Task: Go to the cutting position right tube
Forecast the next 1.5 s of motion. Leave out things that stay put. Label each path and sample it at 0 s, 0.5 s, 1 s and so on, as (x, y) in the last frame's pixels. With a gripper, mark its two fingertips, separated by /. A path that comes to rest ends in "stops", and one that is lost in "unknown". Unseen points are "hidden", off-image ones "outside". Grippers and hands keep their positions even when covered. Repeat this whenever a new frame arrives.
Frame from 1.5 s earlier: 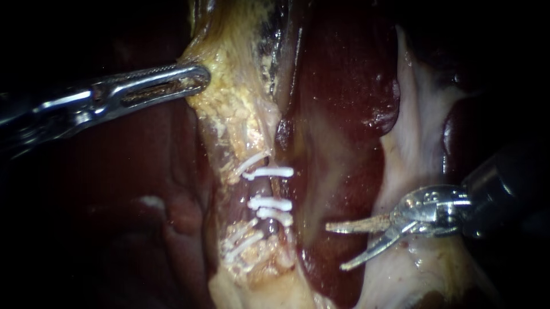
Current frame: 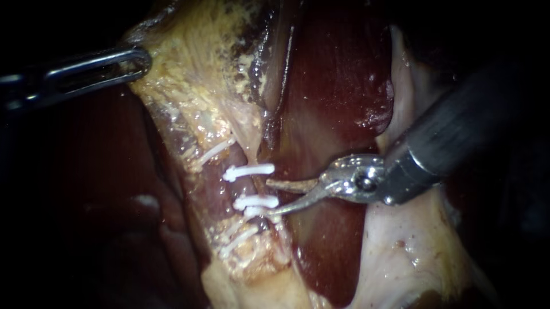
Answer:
right gripper: (266, 183)/(262, 215) (262, 185)/(254, 213) (242, 192)/(245, 223) (225, 194)/(228, 222)

